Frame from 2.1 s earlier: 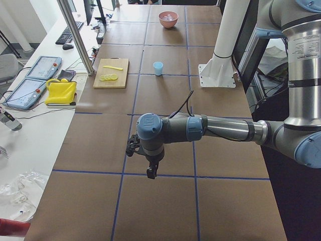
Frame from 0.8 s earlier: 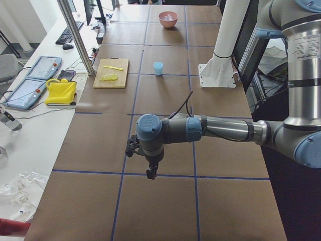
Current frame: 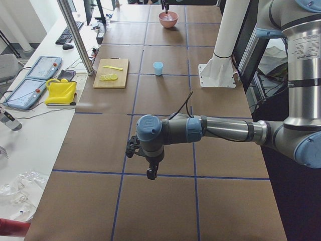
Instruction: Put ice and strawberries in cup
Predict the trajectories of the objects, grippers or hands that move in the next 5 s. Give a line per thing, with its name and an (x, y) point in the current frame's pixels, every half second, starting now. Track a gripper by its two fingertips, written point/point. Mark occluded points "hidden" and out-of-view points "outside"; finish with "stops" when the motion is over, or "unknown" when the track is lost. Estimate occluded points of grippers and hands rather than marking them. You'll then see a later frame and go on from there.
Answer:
clear ice cube: (168, 19) (168, 19) (167, 18) (167, 18) (165, 17) (161, 15) (158, 19) (154, 26) (154, 38) (159, 55) (160, 63)
right gripper: (166, 14)/(168, 12) (167, 17)/(169, 16) (166, 18)/(168, 16) (166, 18)/(168, 17) (164, 17)/(166, 16) (161, 15)/(162, 14) (157, 20)/(159, 18) (153, 27)/(154, 25) (154, 39)/(155, 37) (158, 56)/(159, 54) (160, 64)/(161, 62)

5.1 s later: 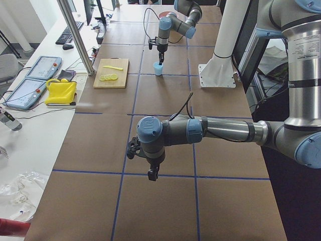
right gripper: (160, 65)/(161, 64) (160, 66)/(161, 64) (160, 66)/(161, 64) (159, 56)/(161, 53) (157, 42)/(159, 39) (158, 29)/(160, 26) (164, 18)/(165, 16) (168, 11)/(170, 9) (171, 13)/(173, 11) (170, 14)/(173, 13) (168, 16)/(173, 16)

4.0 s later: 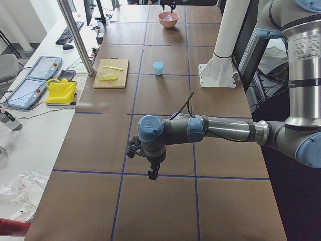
clear ice cube: (169, 18) (169, 18) (169, 18) (169, 18) (169, 18) (169, 18) (168, 18) (166, 17) (164, 19) (162, 28) (162, 43)
right gripper: (171, 13)/(173, 11) (170, 14)/(173, 13) (168, 16)/(173, 16) (167, 17)/(174, 18) (167, 17)/(172, 18) (167, 18)/(171, 18) (167, 18)/(170, 18) (166, 17)/(168, 17) (164, 19)/(165, 18) (161, 28)/(162, 27) (162, 43)/(162, 42)

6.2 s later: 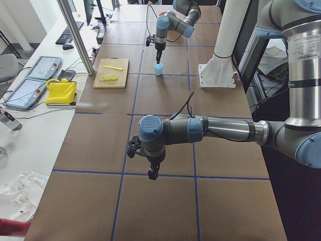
right gripper: (157, 64)/(159, 62) (157, 62)/(158, 60) (157, 54)/(158, 51) (158, 32)/(160, 29) (163, 25)/(164, 22) (167, 19)/(168, 17) (170, 16)/(172, 15) stops

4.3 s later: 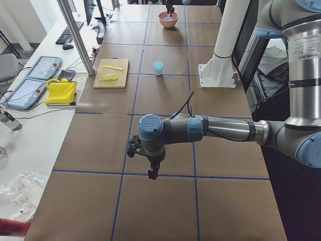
clear ice cube: (170, 18) (170, 17) (170, 16) (167, 16) (161, 18) (157, 27) (157, 42) (159, 54) (161, 62) hidden hidden
right gripper: (170, 17)/(172, 16) (170, 16)/(171, 15) (169, 16)/(171, 15) (166, 15)/(168, 14) (161, 18)/(162, 17) (157, 27)/(158, 25) (157, 43)/(158, 41) (159, 55)/(159, 53) (160, 62)/(161, 61) (160, 63)/(161, 61) (157, 58)/(159, 56)

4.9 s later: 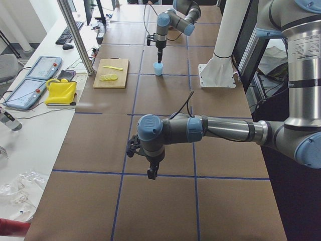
left gripper: (151, 179)/(153, 176) (147, 175)/(149, 173) (142, 172)/(144, 170) (139, 170)/(141, 168) (137, 168)/(140, 166) (139, 162)/(142, 158) (145, 152)/(148, 146) (151, 143)/(154, 135) (154, 140)/(158, 133) (157, 139)/(159, 132) (159, 138)/(161, 131)
right gripper: (159, 63)/(160, 61) (153, 44)/(155, 41) (148, 25)/(149, 21) (154, 7)/(155, 5) outside outside outside outside outside outside outside

